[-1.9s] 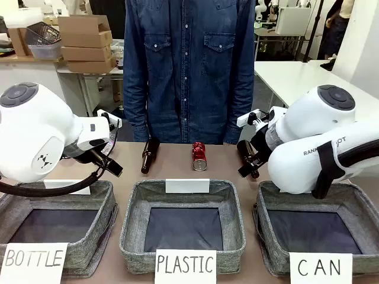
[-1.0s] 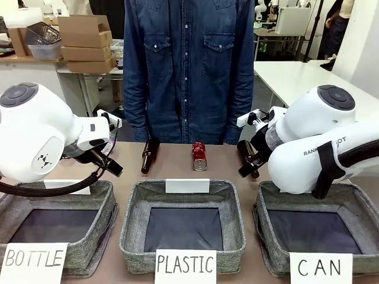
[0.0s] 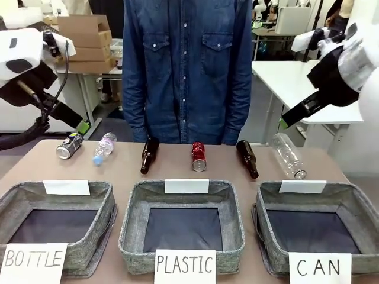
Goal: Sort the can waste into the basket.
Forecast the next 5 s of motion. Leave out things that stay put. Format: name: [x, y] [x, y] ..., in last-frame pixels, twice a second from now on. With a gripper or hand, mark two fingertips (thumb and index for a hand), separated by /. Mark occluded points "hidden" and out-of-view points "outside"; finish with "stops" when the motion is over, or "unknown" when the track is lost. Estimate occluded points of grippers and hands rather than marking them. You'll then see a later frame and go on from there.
brown glass bottle: [150, 154] [150, 154] [150, 154] [150, 154] [161, 119] [173, 84] [185, 22] [163, 59] [67, 169] [47, 226] [49, 225]
hand on the left: outside outside outside [158, 124]/[154, 128] [163, 98]/[166, 110] [167, 71]/[177, 92] [178, 29]/[196, 38] [149, 51]/[182, 53] [95, 166]/[64, 155] [59, 222]/[23, 227] [111, 171]/[92, 176]
robot's left gripper: [86, 129]/[64, 115] [35, 98]/[42, 108] outside/[6, 106] outside/[15, 118] outside/[12, 116] stops
robot's right gripper: [309, 110]/[283, 123] [338, 131]/[327, 117] [372, 119]/[378, 83] [376, 113]/outside [366, 116]/[366, 80] [299, 108]/[283, 85] [313, 116]/[301, 92] [356, 119]/[348, 90] [326, 117]/[311, 93] [259, 129]/[238, 113] [222, 150]/[200, 143]

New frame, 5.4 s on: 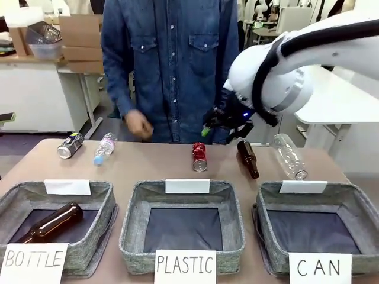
red soda can: [199, 156] [199, 156] [199, 156] [199, 156] [200, 157] [200, 157] [207, 148] [282, 160] [335, 173] [344, 192] [330, 213]
small plastic water bottle with blue cap: [105, 148] [105, 148] [105, 148] [105, 148] [105, 148] [105, 149] [134, 128] [164, 81] [182, 59] [178, 124] [175, 210]
hand on the left: [152, 130]/[147, 136] outside outside outside outside [117, 147]/[96, 149] [143, 123]/[120, 131] [160, 76]/[168, 87] [170, 54]/[196, 67] [172, 112]/[184, 133] [176, 177]/[164, 203]
robot's right gripper: [226, 141]/[204, 132] [213, 149]/[191, 148] [208, 158]/[186, 161] [206, 163]/[187, 166] [203, 163]/[191, 164] [203, 163]/[192, 164] [208, 156]/[197, 157] [268, 160]/[255, 160] [360, 188]/[344, 187] [361, 192]/[341, 189] [365, 190]/[337, 186]

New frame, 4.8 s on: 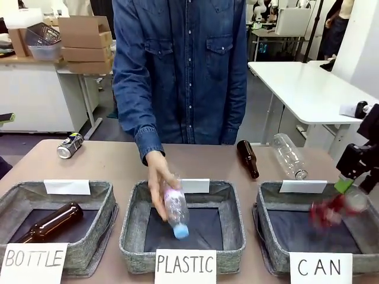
brown glass bottle: [248, 158] [248, 158] [248, 158] [248, 158] [248, 158] [248, 158] [248, 158] [218, 116] [188, 74] [166, 48] [156, 46]
red soda can: [338, 208] [319, 219] [305, 228] stops
small plastic water bottle with blue cap: [175, 206] [175, 217] [174, 226] stops
hand on the left: [179, 188]/[165, 219] [171, 161]/[162, 179] [159, 141]/[154, 148] [141, 146]/[137, 151] outside outside outside outside outside [150, 131]/[145, 139] [150, 96]/[143, 108]
hand on the right: outside outside outside outside outside outside [239, 146]/[258, 149] [216, 109]/[225, 115] [194, 72]/[191, 82] [185, 63]/[178, 73] [197, 94]/[194, 102]
robot's left gripper: outside/[13, 115] outside/[13, 115] outside/[13, 115] outside/[13, 115] outside/[13, 115] outside/[13, 115] [17, 94]/[25, 120] [54, 119]/[37, 122] [56, 122]/[39, 124] [73, 138]/[56, 137] [47, 116]/[33, 120]
robot's right gripper: [361, 192]/[340, 189] [367, 187]/[334, 182] [350, 161]/[325, 143] [353, 104]/[362, 62] [350, 118]/[350, 79] [353, 118]/[353, 79] stops

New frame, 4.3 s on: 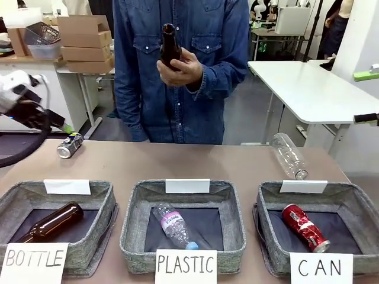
brown glass bottle: [171, 49] [160, 47] [149, 45] [139, 43] [105, 135] [72, 227] [74, 226] stops
hand on the left: [149, 145]/[145, 151] [150, 110]/[144, 121] [151, 75]/[142, 90] [152, 40]/[141, 59] [120, 134]/[96, 146] [88, 228]/[50, 233] [122, 168]/[104, 173] [149, 121]/[146, 125] outside outside outside
hand on the right: [181, 50]/[171, 62] [192, 81]/[188, 91] [204, 112]/[204, 120] [215, 143]/[221, 149] [219, 144]/[224, 150] [223, 145]/[227, 151] outside outside outside [210, 149]/[214, 154] outside
robot's left gripper: [68, 130]/[51, 130] [69, 138]/[53, 138] outside outside outside outside outside [15, 111]/[12, 123] [67, 136]/[53, 133] [87, 152]/[72, 147] [81, 144]/[65, 140]

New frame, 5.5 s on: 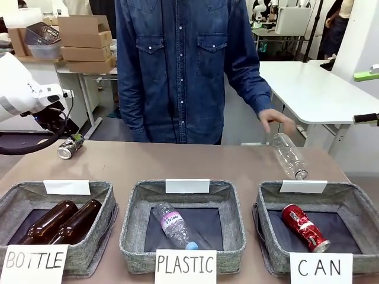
black soda can: [70, 146] [71, 146] [71, 146] [69, 146] [45, 134] [21, 122] [4, 120] [18, 126] [102, 145] [246, 189] [286, 194]
small plastic water bottle with blue cap: [174, 226] [174, 226] [174, 226] [174, 226] [170, 225] [165, 224] [162, 224] [158, 222] stops
large clear plastic bottle: [288, 156] [280, 156] [191, 95] [175, 66] [180, 127] [185, 189] [189, 226] stops
hand on the right: [268, 133]/[288, 133] [262, 150]/[290, 149] [200, 86]/[189, 117] [185, 63]/[170, 64] [187, 117]/[182, 124] [189, 172]/[193, 184] [192, 198]/[202, 212] [203, 161]/[209, 169] [214, 148]/[219, 153] outside outside
robot's left gripper: [78, 139]/[61, 135] [79, 149]/[63, 146] [77, 151]/[69, 149] [74, 148]/[72, 148] [75, 144]/[68, 143] [72, 111]/[68, 111] [0, 135]/[4, 132] [3, 136]/[7, 133] [98, 150]/[104, 141] [249, 205]/[255, 190] [304, 199]/[304, 187]
robot's right gripper: [353, 119]/[354, 79] [353, 119]/[354, 79] [353, 119]/[354, 79] [353, 119]/[354, 79] [353, 119]/[354, 79] [353, 119]/[353, 79] [353, 119]/[353, 79] [353, 119]/[353, 79] outside outside outside

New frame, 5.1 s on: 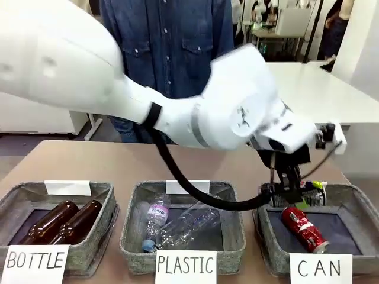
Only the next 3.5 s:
black soda can: [294, 195] [299, 196] [297, 227] stops
robot's left gripper: [305, 204]/[304, 192] [309, 210]/[308, 195] [311, 212]/[310, 190] [307, 208]/[305, 182] [244, 171]/[239, 156] [137, 128]/[125, 128] [68, 84]/[67, 108] [56, 77]/[61, 103]
robot's right gripper: outside outside outside outside outside [375, 155]/[375, 125] [293, 131]/[295, 90] [292, 131]/[293, 90]

